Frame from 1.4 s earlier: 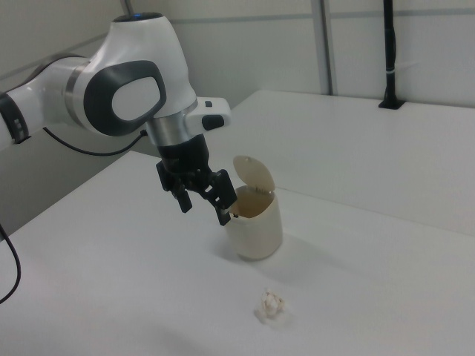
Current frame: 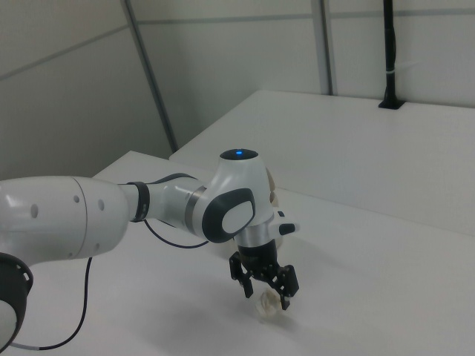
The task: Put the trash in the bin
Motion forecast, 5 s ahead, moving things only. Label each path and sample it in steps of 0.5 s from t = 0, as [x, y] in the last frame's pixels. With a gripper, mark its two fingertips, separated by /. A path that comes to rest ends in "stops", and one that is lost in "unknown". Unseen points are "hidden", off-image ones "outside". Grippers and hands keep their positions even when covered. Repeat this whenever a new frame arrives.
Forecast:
crumpled white paper: [271, 304] [265, 274] [259, 245] [252, 215] hidden hidden hidden hidden hidden hidden hidden
gripper: [285, 306]/[251, 296] [283, 303]/[264, 297] [270, 225]/[251, 223] [261, 191]/[236, 189] [258, 198]/[225, 194] [237, 209]/[205, 201] [220, 209]/[189, 195] [221, 211]/[187, 199] stops

